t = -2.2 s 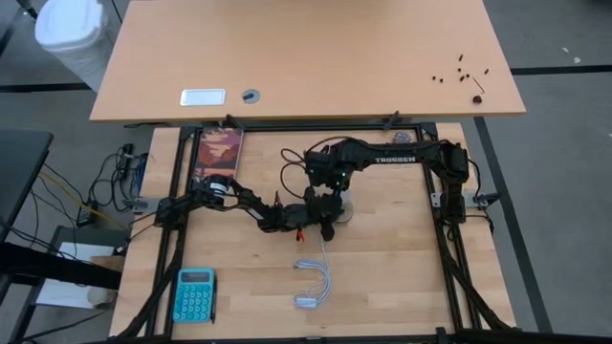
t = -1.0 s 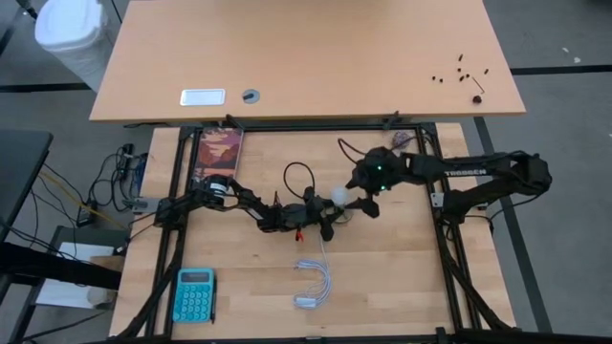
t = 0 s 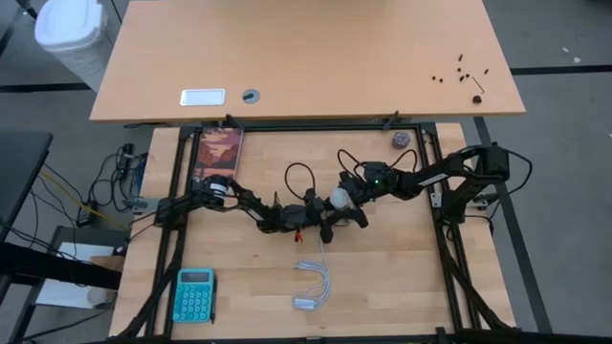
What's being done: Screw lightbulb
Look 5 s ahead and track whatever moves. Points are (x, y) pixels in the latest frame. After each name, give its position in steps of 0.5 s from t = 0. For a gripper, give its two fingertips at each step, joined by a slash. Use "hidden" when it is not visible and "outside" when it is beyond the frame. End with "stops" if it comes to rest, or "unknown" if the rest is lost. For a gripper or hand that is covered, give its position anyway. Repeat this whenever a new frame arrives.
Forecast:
white lightbulb: (339, 199) (345, 212) (345, 218) (343, 218) (343, 215) (345, 213) (344, 211) (339, 202) (340, 194) stops
round lamp socket base: (339, 214) (342, 226) (342, 232) (342, 232) (342, 229) (342, 227) (342, 226) (339, 216) (338, 210) stops
white coiled power cord: (312, 286) (308, 291) (304, 296) (304, 296) (305, 295) (305, 294) (305, 293) (307, 288) (308, 284) stops
robot's left gripper: (340, 205)/(344, 215) (344, 217)/(346, 228) (346, 224)/(346, 235) (346, 223)/(346, 234) (345, 220)/(346, 231) (344, 217)/(346, 228) (344, 216)/(346, 227) (340, 206)/(344, 216) (336, 200)/(342, 209) stops
robot's right gripper: (331, 217)/(326, 201) (338, 230)/(328, 214) (337, 236)/(326, 219) (335, 233)/(328, 221) (337, 232)/(330, 219) (336, 228)/(327, 210) (335, 225)/(327, 211) (327, 212)/(324, 197) (325, 200)/(329, 185) (325, 198)/(332, 183) (327, 205)/(331, 186)

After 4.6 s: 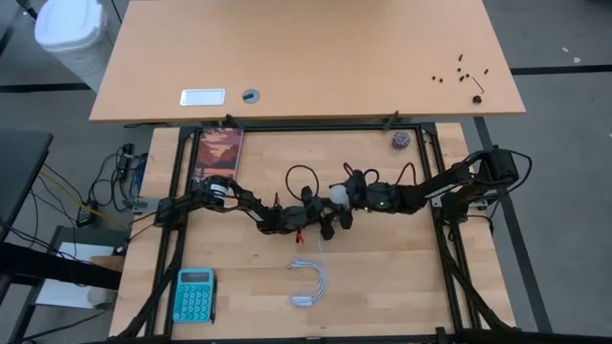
robot's right gripper: (324, 202)/(330, 186) (330, 205)/(333, 185) (340, 208)/(335, 188) (346, 210)/(333, 192) (349, 216)/(332, 206) (348, 214)/(332, 203) (346, 215)/(332, 205) (344, 215)/(333, 202) (336, 215)/(335, 199) (334, 213)/(338, 196) (328, 199)/(333, 179)

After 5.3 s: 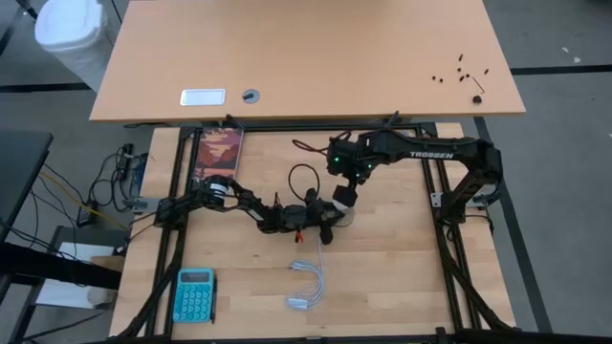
robot's right gripper: (339, 198)/(347, 179) (336, 204)/(344, 185) (337, 207)/(344, 187) (336, 210)/(345, 193) (334, 208)/(341, 194) (334, 212)/(339, 197) (336, 210)/(338, 197) (342, 211)/(337, 196) (345, 210)/(332, 199) (343, 212)/(330, 197) (344, 212)/(334, 190)

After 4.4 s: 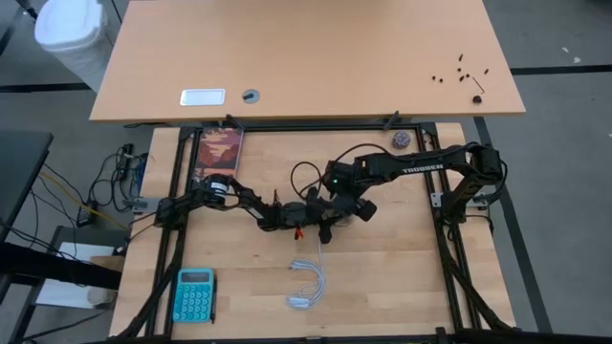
robot's right gripper: (344, 211)/(330, 199) (345, 213)/(332, 192) (341, 213)/(344, 191) (334, 212)/(347, 195) (333, 208)/(347, 194) (335, 207)/(345, 197) (341, 213)/(339, 199) (347, 216)/(333, 204) (345, 215)/(330, 202) (336, 212)/(335, 190) (337, 210)/(349, 193)

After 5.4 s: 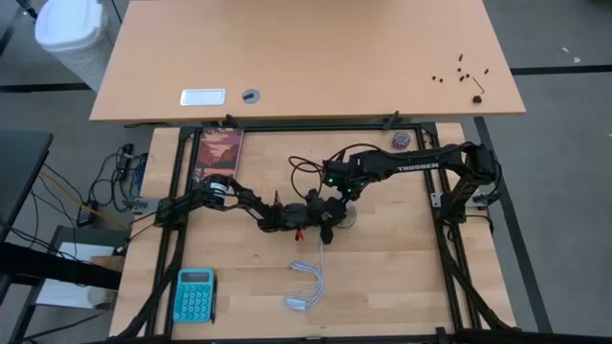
robot's right gripper: (333, 210)/(346, 195) (337, 209)/(345, 198) (341, 213)/(340, 198) (341, 215)/(328, 205) (337, 215)/(324, 198) (327, 206)/(333, 186) (336, 208)/(347, 191) (337, 209)/(347, 195) (337, 211)/(339, 196) (340, 214)/(332, 199) (342, 212)/(328, 200)

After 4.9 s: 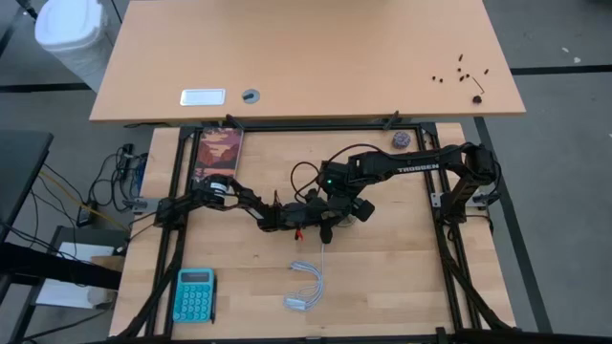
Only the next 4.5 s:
robot's right gripper: (341, 212)/(328, 201) (340, 213)/(330, 196) (337, 209)/(344, 190) (332, 209)/(346, 197) (333, 208)/(345, 199) (336, 211)/(347, 200) (337, 213)/(345, 203) (340, 215)/(346, 203) (343, 217)/(337, 203) (345, 211)/(333, 201)

